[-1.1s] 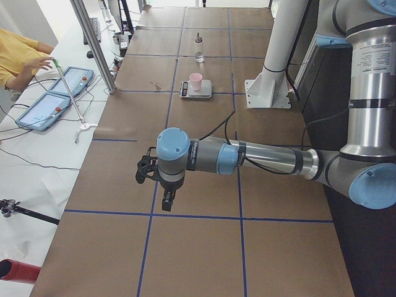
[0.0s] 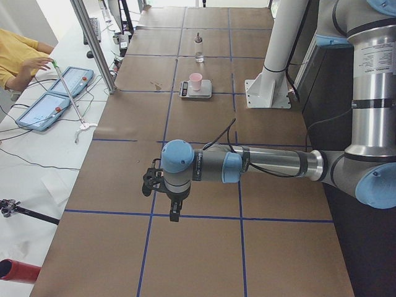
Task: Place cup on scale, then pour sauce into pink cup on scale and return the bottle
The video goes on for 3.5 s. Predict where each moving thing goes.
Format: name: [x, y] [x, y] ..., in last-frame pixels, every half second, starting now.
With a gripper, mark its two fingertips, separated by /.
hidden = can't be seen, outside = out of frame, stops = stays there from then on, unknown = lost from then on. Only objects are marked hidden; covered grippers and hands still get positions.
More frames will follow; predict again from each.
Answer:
black robot gripper: [174, 222]/[174, 219] [175, 223]/[176, 221] [176, 225]/[177, 222] [176, 225]/[177, 223] [176, 225]/[177, 223] [177, 225]/[177, 223] [178, 226]/[179, 224] [180, 227]/[180, 224]

